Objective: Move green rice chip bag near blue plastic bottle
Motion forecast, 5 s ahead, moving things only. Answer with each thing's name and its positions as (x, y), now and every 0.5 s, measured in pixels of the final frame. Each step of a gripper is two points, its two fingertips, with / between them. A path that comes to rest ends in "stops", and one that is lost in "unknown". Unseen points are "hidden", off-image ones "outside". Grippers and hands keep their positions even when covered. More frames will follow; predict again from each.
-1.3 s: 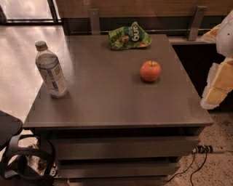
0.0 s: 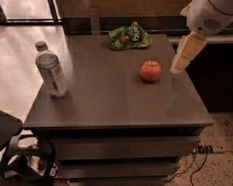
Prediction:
robot gripper: (175, 71)/(182, 13) (153, 59)/(163, 11) (131, 48)/(144, 9) (131, 48)/(143, 9) (129, 47)/(140, 8) (126, 50)/(135, 17) (123, 52)/(132, 22) (120, 54)/(129, 26) (119, 49)/(125, 36) (119, 49)/(124, 38) (119, 48)/(123, 40)

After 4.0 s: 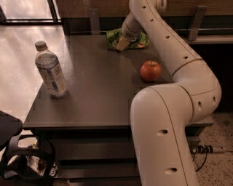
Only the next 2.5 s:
robot gripper: (119, 49)/(125, 36) (119, 49)/(124, 38) (119, 48)/(123, 40) (119, 48)/(123, 41) (119, 48)/(123, 41) (121, 45)/(124, 38)

